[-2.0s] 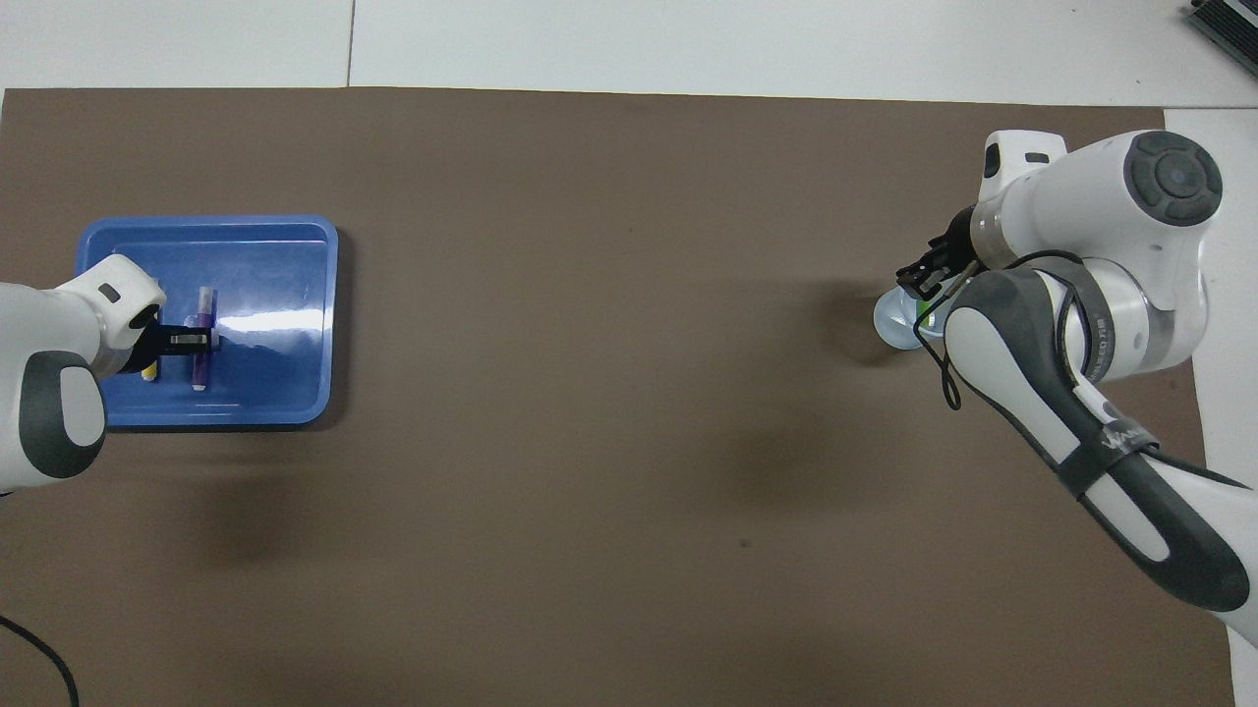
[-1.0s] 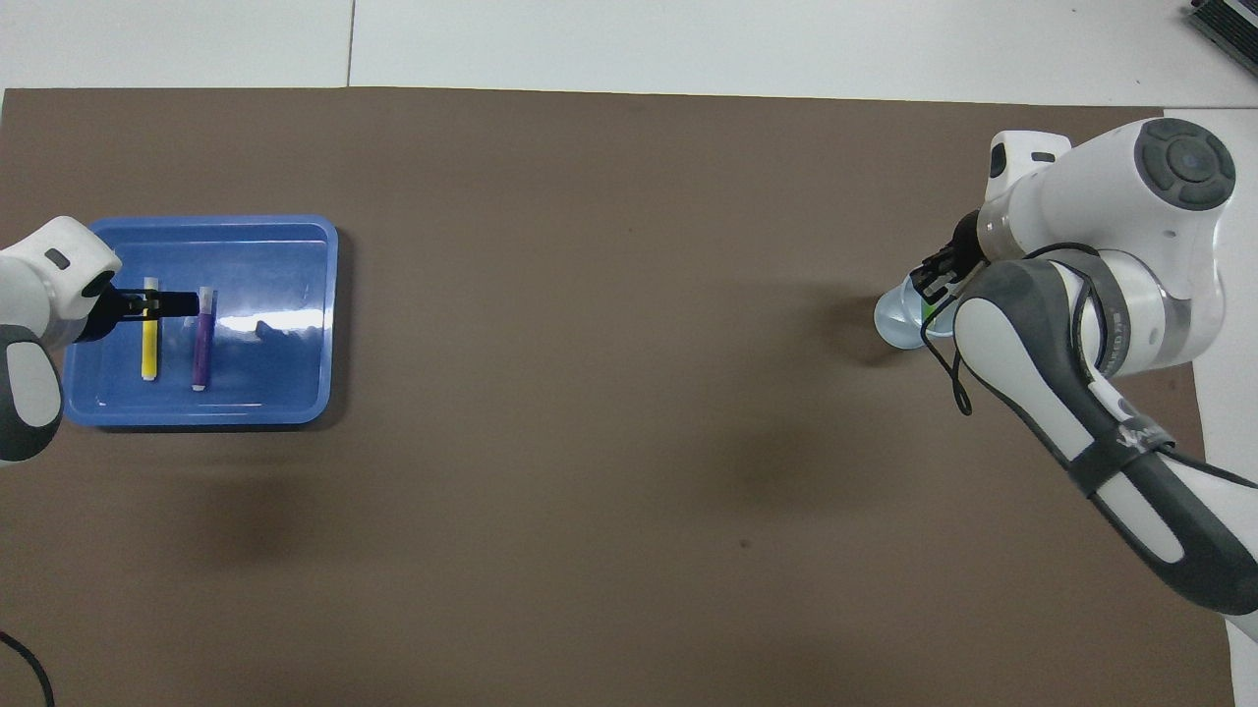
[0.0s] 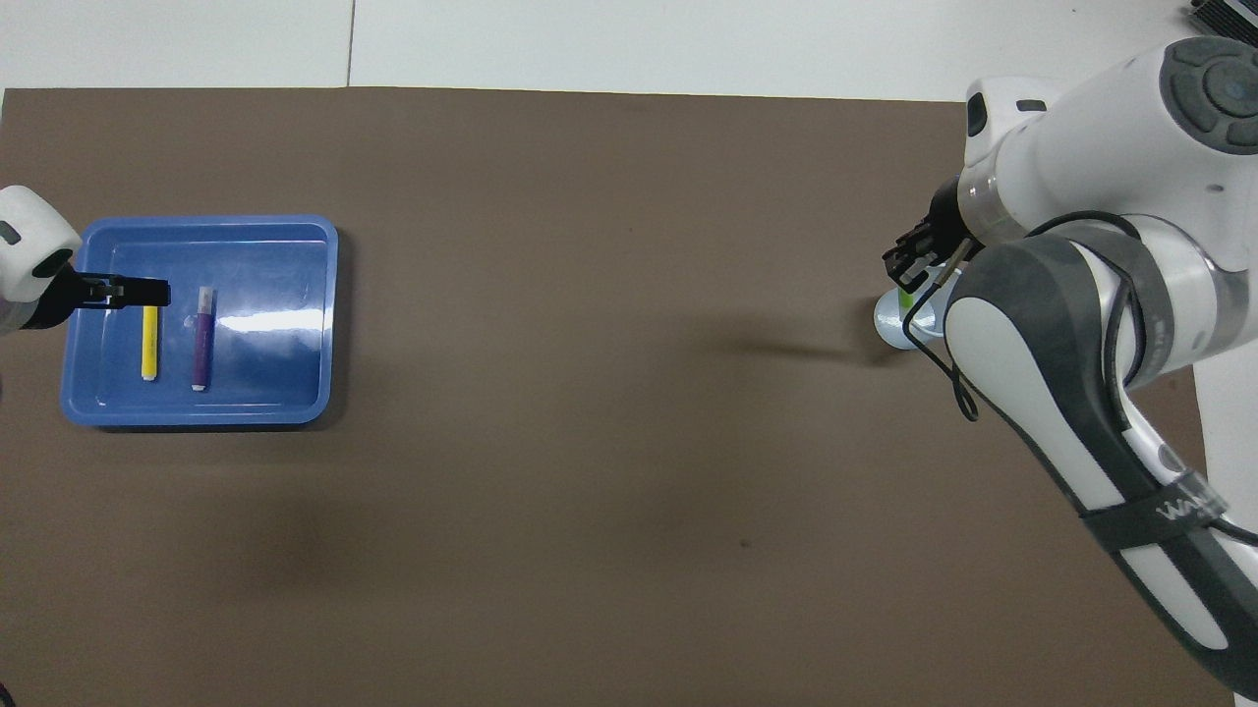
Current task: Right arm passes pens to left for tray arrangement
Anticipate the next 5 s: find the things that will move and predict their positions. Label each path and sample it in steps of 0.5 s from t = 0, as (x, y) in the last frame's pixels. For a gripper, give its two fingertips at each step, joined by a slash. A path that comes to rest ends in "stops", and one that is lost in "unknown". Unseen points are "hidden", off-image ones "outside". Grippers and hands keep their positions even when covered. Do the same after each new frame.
green pen: (906, 291) (790, 322) (641, 368) (552, 382) (460, 396) (401, 404) stops
robot's left gripper: (144, 295)/(56, 292) (153, 304)/(49, 298) (222, 309)/(143, 350) (273, 318)/(212, 387) (302, 297)/(279, 394) (322, 297)/(317, 399) (333, 334)/(326, 437) (378, 360)/(376, 460) (404, 393)/(403, 468) (391, 385)/(390, 461) (394, 405)/(392, 430)
robot's right gripper: (875, 250)/(863, 263) (784, 278)/(769, 289) (654, 327)/(636, 331) (575, 346)/(556, 345) (492, 364)/(473, 356) (438, 379)/(419, 368) stops

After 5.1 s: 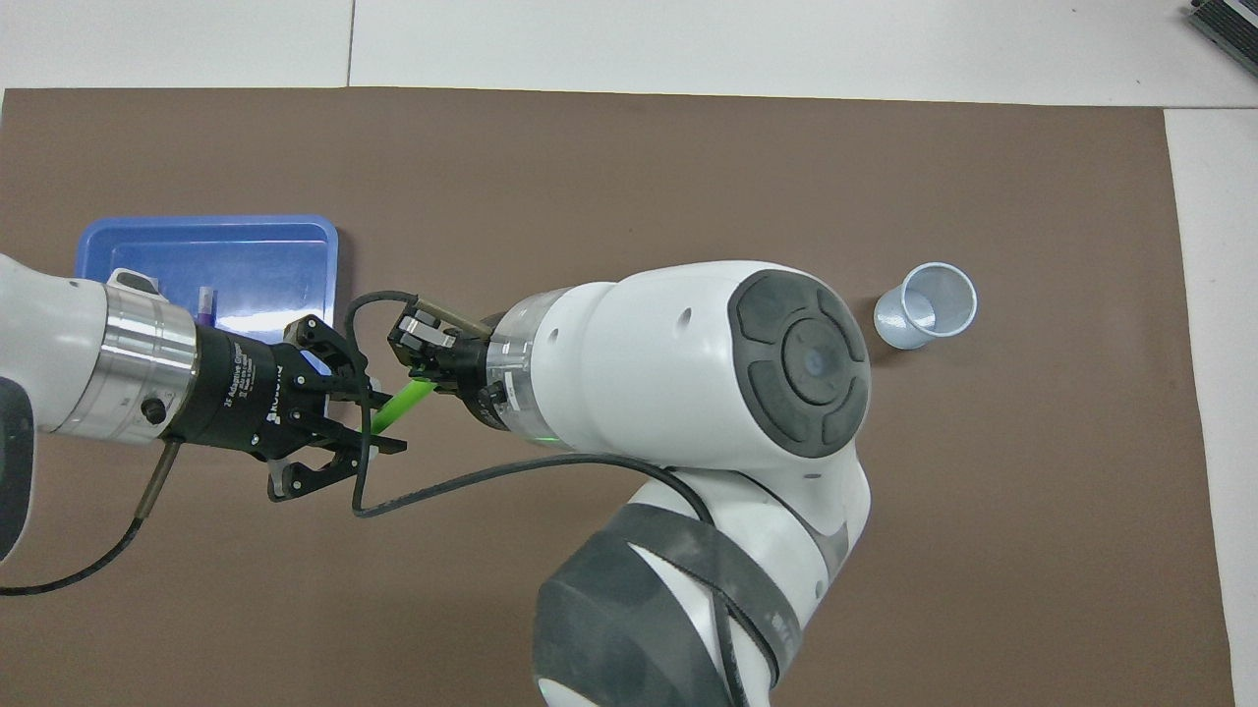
green pen: (399, 405) (382, 415) (376, 442) (363, 470) (339, 442) (319, 379) (295, 342) (266, 330) (245, 313) (252, 315) (267, 322)
robot's left gripper: (394, 405)/(392, 430) (394, 406)/(393, 426) (392, 420)/(386, 440) (379, 458)/(370, 473) (355, 432)/(343, 441) (332, 359)/(318, 364) (277, 326)/(263, 330) (288, 319)/(274, 322) (255, 304)/(241, 305) (268, 308)/(255, 310) (278, 314)/(265, 316)
robot's right gripper: (435, 382)/(417, 371) (444, 387)/(409, 367) (514, 403)/(418, 361) (671, 360)/(575, 361) (779, 316)/(691, 339) (865, 289)/(781, 317) (893, 279)/(809, 313) (965, 277)/(876, 305) (1029, 314)/(934, 344) (1051, 317)/(952, 347) (1081, 347)/(977, 379)

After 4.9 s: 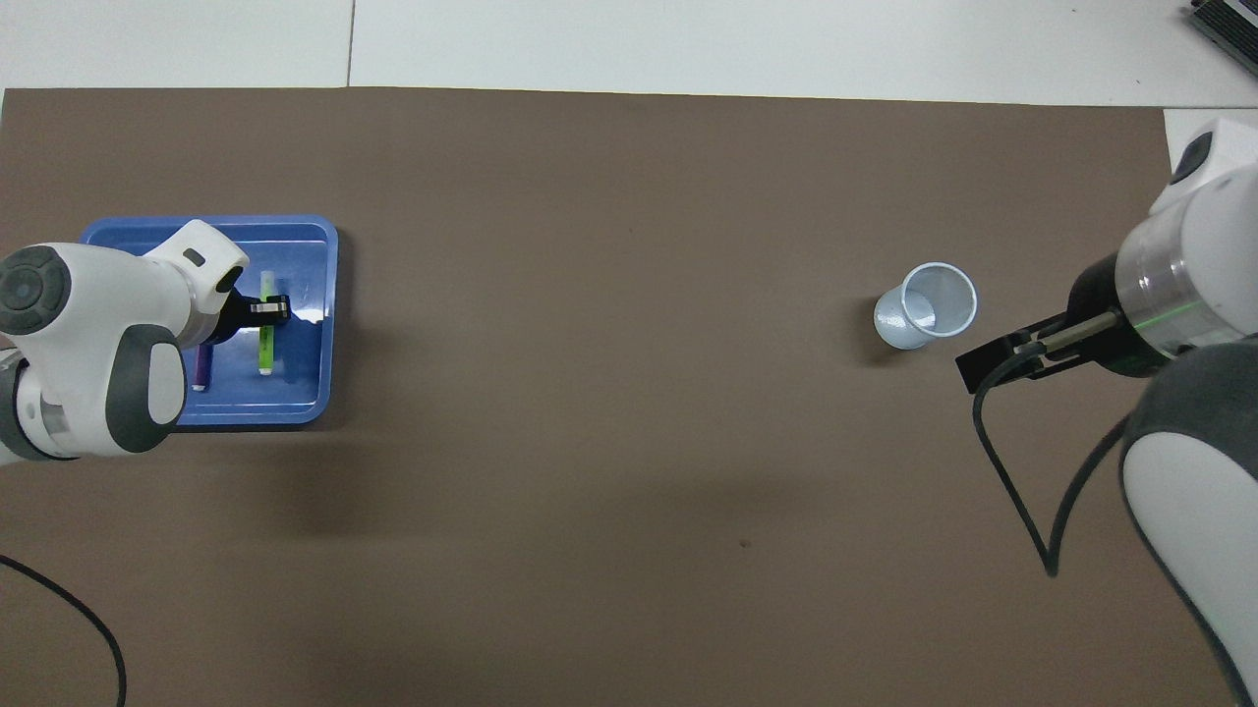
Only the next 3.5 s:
robot's left gripper: (278, 314)/(265, 316) (279, 314)/(264, 316) (280, 314)/(264, 316) (276, 309)/(255, 312) (257, 276)/(183, 286) (242, 264)/(153, 269) (183, 289)/(73, 292) (124, 314)/(1, 319)
robot's right gripper: (1077, 344)/(973, 376) (1097, 350)/(996, 376) (1096, 357)/(996, 381) (1093, 358)/(993, 383) (1089, 359)/(989, 384) (1103, 359)/(1004, 378) (1128, 356)/(1027, 371) (1128, 356)/(1027, 372)

